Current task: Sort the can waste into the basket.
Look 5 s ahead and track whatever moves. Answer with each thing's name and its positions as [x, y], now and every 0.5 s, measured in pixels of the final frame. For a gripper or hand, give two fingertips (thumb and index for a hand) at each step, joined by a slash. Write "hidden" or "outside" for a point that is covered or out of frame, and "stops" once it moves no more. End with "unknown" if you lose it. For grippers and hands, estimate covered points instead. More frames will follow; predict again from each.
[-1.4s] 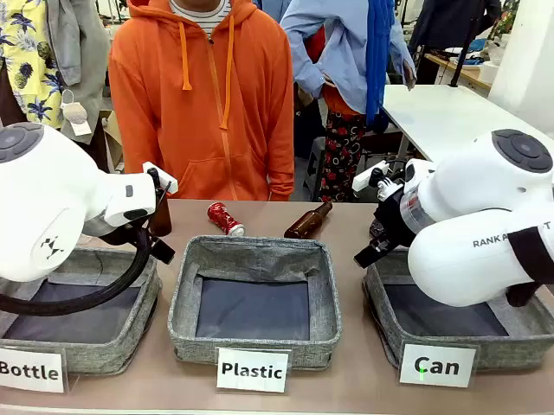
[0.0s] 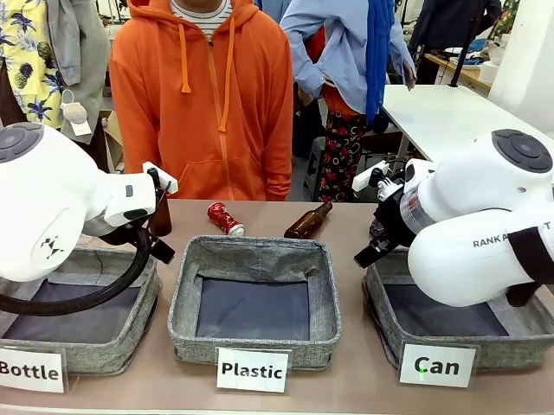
tall brown glass bottle: [157, 202] [157, 202] [157, 202] [157, 202] [157, 202] [157, 202] [154, 199] [141, 183] [97, 209] [92, 287] [99, 309]
hand on the left: outside outside outside [168, 188]/[163, 198] [160, 138]/[151, 144] [163, 157]/[155, 162] [165, 183]/[159, 188] [151, 167]/[143, 175] [112, 203]/[95, 217] [113, 288]/[79, 298] [117, 308]/[79, 324]
robot's left gripper: [168, 261]/[137, 240] [188, 246]/[155, 228] [147, 205]/[114, 198] outside outside outside outside outside outside outside outside
robot's right gripper: [389, 242]/[361, 265] [402, 234]/[370, 252] [445, 226]/[415, 219] outside outside outside [512, 215]/[510, 206] [457, 209]/[451, 227] [455, 204]/[451, 223] [430, 200]/[431, 220] [410, 207]/[413, 227]

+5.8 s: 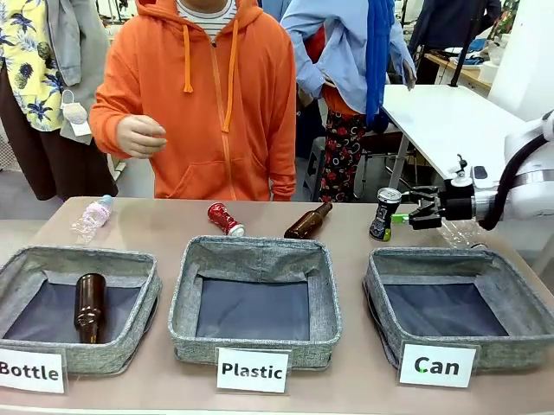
short brown glass bottle: [308, 222] [308, 222] [308, 222] [308, 222] [308, 222] [308, 222] [309, 223] [309, 223] [283, 205] [229, 172] [181, 154]
dented black soda can: [384, 214] [384, 214] [384, 214] [404, 199] [449, 202] [489, 244] [494, 271] [463, 301] [443, 320] [444, 324] [444, 325]
hand on the left: [162, 131]/[165, 133] [173, 188]/[169, 195] outside outside outside outside outside outside outside [176, 153]/[188, 177] [180, 139]/[199, 179]
hand on the right: outside outside outside outside outside [279, 200]/[290, 204] [291, 219]/[312, 229] [293, 223]/[316, 235] [271, 201]/[290, 216] [222, 161]/[235, 185] [182, 139]/[190, 172]
robot's right gripper: [394, 201]/[393, 219] [380, 205]/[379, 217] [378, 207]/[377, 215] [378, 197]/[378, 200] [422, 199]/[422, 199] [471, 282]/[471, 282] [471, 286]/[494, 310] [464, 275]/[496, 306] [458, 267]/[486, 297] [439, 226]/[454, 240] [445, 175]/[471, 165]

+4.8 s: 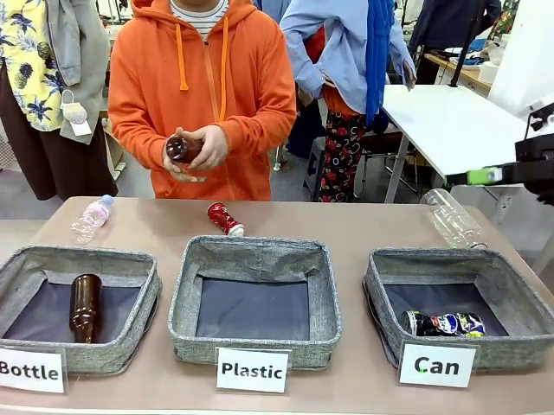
short brown glass bottle: [184, 148] [176, 164] [95, 213] [31, 292] [37, 311] [40, 314] stops
hand on the left: [180, 131]/[204, 179] [179, 151]/[192, 180] [110, 204]/[98, 223] [57, 291]/[3, 306] [58, 314]/[3, 330] [114, 192]/[98, 200] [170, 161]/[169, 169] outside outside outside outside
hand on the right: [184, 135]/[190, 167] [177, 144]/[189, 180] [237, 175]/[243, 189] [273, 200]/[280, 205] [273, 203]/[281, 208] outside outside outside outside outside outside
robot's left gripper: outside outside outside outside outside outside outside [58, 200]/[64, 237] [71, 200]/[70, 235] [121, 141]/[95, 177] [201, 174]/[162, 193]
robot's right gripper: [446, 185]/[466, 182] [444, 178]/[469, 170] stops

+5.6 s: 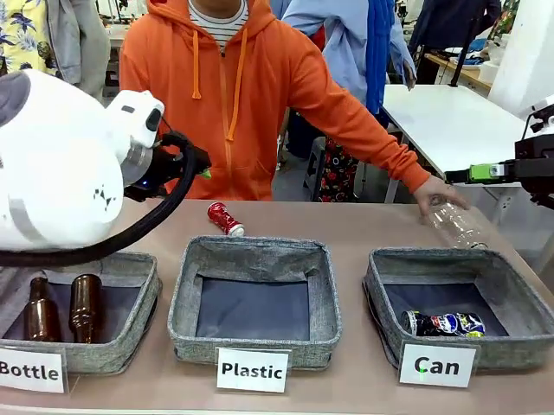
large clear plastic bottle: [455, 222] [423, 217] [354, 193] [298, 225] [260, 291] [246, 303] stops
hand on the right: [426, 216]/[467, 207] [398, 211]/[436, 202] [338, 187]/[376, 194] [298, 208]/[330, 225] [279, 256]/[307, 270] [283, 237]/[314, 244] [291, 196]/[301, 198] [269, 203]/[277, 207] outside outside outside
robot's left gripper: [206, 172]/[167, 191] [234, 177]/[196, 184] [247, 201]/[210, 209] [177, 136]/[146, 162] outside outside [28, 178]/[12, 216] [143, 177]/[104, 195] [190, 197]/[149, 204] [213, 203]/[173, 209] [262, 194]/[220, 201]

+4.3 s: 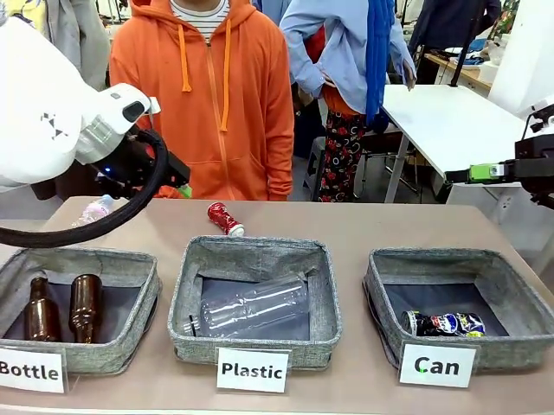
small plastic bottle with blue cap: [93, 218] [93, 218] [93, 218] [93, 218] [94, 217] [133, 164] [215, 210] [236, 278] [241, 282] [246, 285] [247, 286]
hand on the left: outside [164, 194]/[153, 201] [102, 188]/[80, 200] [106, 227]/[72, 225] [109, 224]/[73, 224] [150, 156]/[142, 173] [237, 195]/[245, 205] [248, 243]/[259, 254] [214, 206]/[217, 216] [180, 170]/[175, 179] outside
robot's left gripper: [189, 195]/[149, 203] [253, 201]/[212, 207] [266, 189]/[223, 196] [202, 223]/[154, 227] [78, 196]/[46, 212] outside outside outside outside [17, 108]/outside [180, 161]/[134, 175]

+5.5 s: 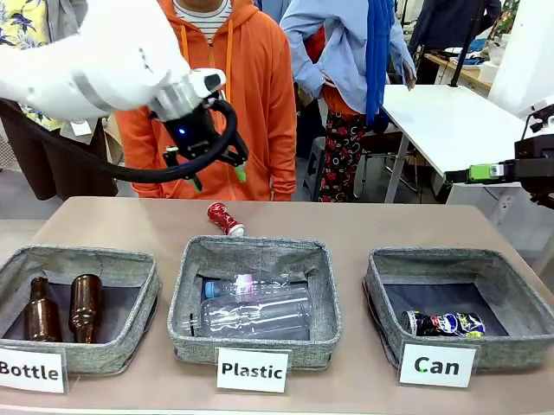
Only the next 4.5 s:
robot's left gripper: [242, 180]/[203, 189] [253, 187]/[217, 198] [254, 187]/[217, 198] [254, 194]/[222, 212] [246, 204]/[215, 220] [239, 206]/[209, 220] [243, 209]/[214, 223] [239, 216]/[212, 228] [237, 222]/[210, 234] [228, 232]/[213, 238]

